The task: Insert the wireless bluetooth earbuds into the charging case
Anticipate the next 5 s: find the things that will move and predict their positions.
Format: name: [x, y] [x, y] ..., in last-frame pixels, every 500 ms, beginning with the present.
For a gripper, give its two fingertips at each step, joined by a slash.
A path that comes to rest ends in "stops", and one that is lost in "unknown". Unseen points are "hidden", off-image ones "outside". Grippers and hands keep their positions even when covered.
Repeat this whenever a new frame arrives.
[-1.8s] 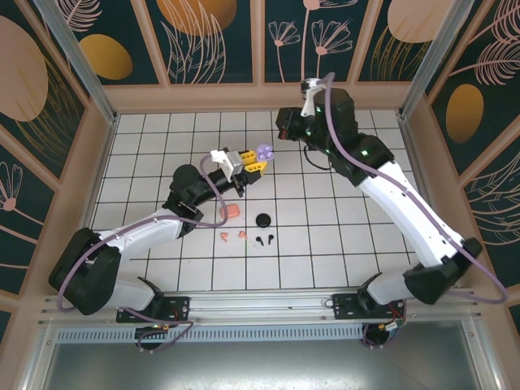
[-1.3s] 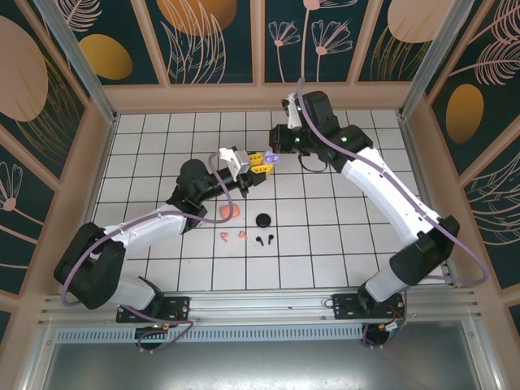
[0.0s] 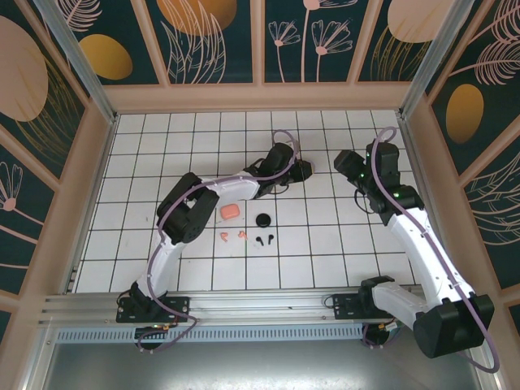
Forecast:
robot's left gripper: [306, 169]/[310, 168] [299, 179]/[303, 178] [287, 178]/[302, 176] [269, 138]/[289, 139] [220, 131]/[252, 132] [192, 140]/[223, 135] [188, 146]/[218, 138] [187, 147]/[217, 139] [188, 149]/[218, 141] [189, 150]/[219, 141] [206, 145]/[235, 146]
robot's right gripper: [342, 158]/[357, 169] [339, 155]/[355, 166] [338, 155]/[354, 166] [332, 156]/[351, 169] [285, 191]/[308, 195] [259, 211]/[281, 210] [255, 218]/[276, 215] [253, 220]/[271, 217] [254, 220]/[270, 218] [256, 221]/[269, 219] [273, 194]/[286, 195]

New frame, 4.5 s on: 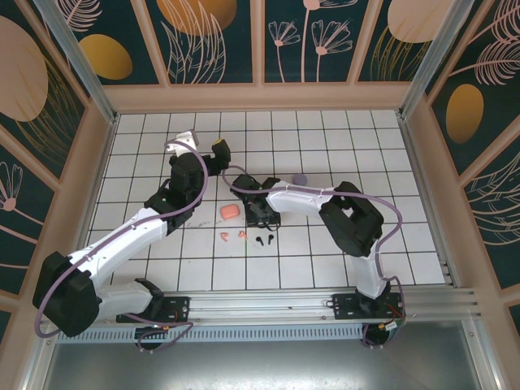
black round charging case: hidden hidden hidden hidden hidden hidden hidden hidden [273, 150] [281, 157] [283, 161]
robot's left gripper: [190, 150]/[219, 141] [206, 145]/[235, 146] [238, 151]/[257, 161] [255, 154]/[265, 162] [259, 144]/[266, 149] [262, 140]/[267, 143] [265, 139]/[267, 141] [265, 139]/[267, 141] [266, 142]/[268, 143] [278, 156]/[280, 158] [281, 160]/[282, 162]
robot's right gripper: [256, 221]/[269, 219] [273, 192]/[286, 194] [296, 146]/[307, 153] [283, 131]/[291, 140] [266, 133]/[273, 144] [263, 135]/[271, 145] [264, 133]/[272, 144] [263, 131]/[272, 145] [289, 116]/[301, 135] [295, 159]/[312, 161] [289, 163]/[303, 159]

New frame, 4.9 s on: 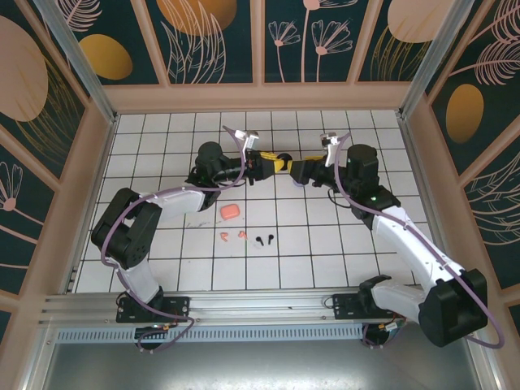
black round charging case: [284, 162] [283, 160] [281, 157] [283, 160] [283, 161] [282, 160] [283, 160] [286, 155] [292, 148] [283, 154] [273, 161]
robot's left gripper: [281, 160]/[282, 162] [281, 159]/[282, 161] [279, 155]/[280, 158] [280, 160]/[280, 163] [280, 160]/[280, 163] [280, 161]/[280, 163] [281, 160]/[281, 162] [279, 154]/[282, 163] [267, 140]/[275, 157] [261, 162]/[267, 178] [267, 163]/[270, 176]
robot's right gripper: [289, 163]/[304, 160] [287, 163]/[300, 161] [297, 161]/[309, 160] [292, 168]/[299, 166] [291, 165]/[297, 163] [290, 162]/[295, 160] [287, 160]/[288, 159] [290, 155]/[291, 155] [302, 147]/[302, 147] [289, 156]/[290, 156] [281, 158]/[282, 158]

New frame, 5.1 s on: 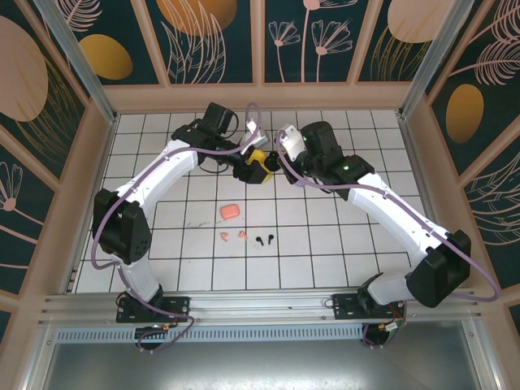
black round charging case: [272, 162] [271, 162] [271, 162] [254, 152] [228, 136] [205, 132] [197, 132] [198, 133] stops
robot's left gripper: [268, 162]/[271, 175] [271, 165]/[272, 172] [271, 166]/[272, 169] [260, 161]/[261, 165] [230, 137]/[234, 141] [207, 135]/[213, 138] [200, 134]/[206, 136] [201, 135]/[206, 137] [203, 136]/[208, 138] stops
robot's right gripper: [281, 158]/[281, 158] [278, 160]/[279, 159] [278, 159]/[278, 159] [281, 155]/[296, 145] [269, 200]/[284, 195] [253, 228]/[266, 223] [252, 235]/[263, 232] [253, 237]/[263, 234] stops

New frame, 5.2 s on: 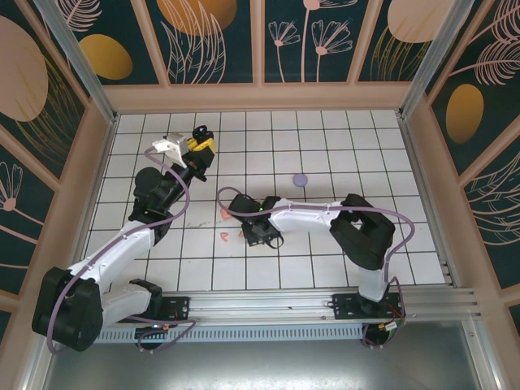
black round charging case: [202, 135] [210, 138] [229, 142] [249, 146] [253, 146] stops
robot's left gripper: [206, 138]/[211, 140] [214, 140]/[218, 144] [239, 149]/[243, 155] [257, 147]/[260, 153] stops
robot's right gripper: [258, 236]/[261, 235] [265, 186]/[268, 185] [271, 121]/[273, 121] [259, 129]/[262, 128] [254, 136]/[256, 135] [254, 137]/[256, 136] [254, 138]/[256, 137] [258, 145]/[259, 144] [258, 139]/[260, 139] [263, 139]/[265, 138] [258, 143]/[259, 142]

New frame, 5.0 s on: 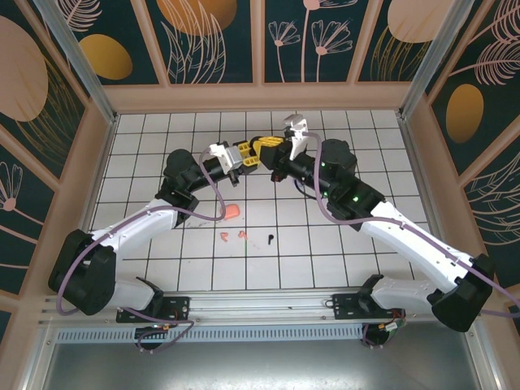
black round charging case: [258, 146] [257, 147] [257, 147] [257, 148] [257, 147] [257, 146] [254, 140] [251, 142] [243, 147] [234, 148] [226, 149]
black earbud: hidden hidden hidden hidden hidden hidden hidden [248, 148] [241, 150] [232, 152] [224, 153]
robot's left gripper: [260, 147]/[263, 154] [260, 148]/[263, 155] [260, 148]/[263, 155] [261, 148]/[264, 155] [260, 149]/[263, 155] [260, 148]/[263, 155] [259, 142]/[262, 148] [256, 145]/[259, 151] [248, 148]/[252, 153] [233, 152]/[238, 156] [222, 152]/[227, 156]
robot's right gripper: [258, 143]/[259, 142] [258, 140]/[260, 140] [258, 141]/[259, 140] [259, 143]/[260, 142] [254, 145]/[255, 144] [255, 148]/[257, 147] [241, 143]/[258, 134] [270, 124]/[293, 124] [283, 215]/[302, 220] [271, 234]/[285, 238] [263, 230]/[275, 234]

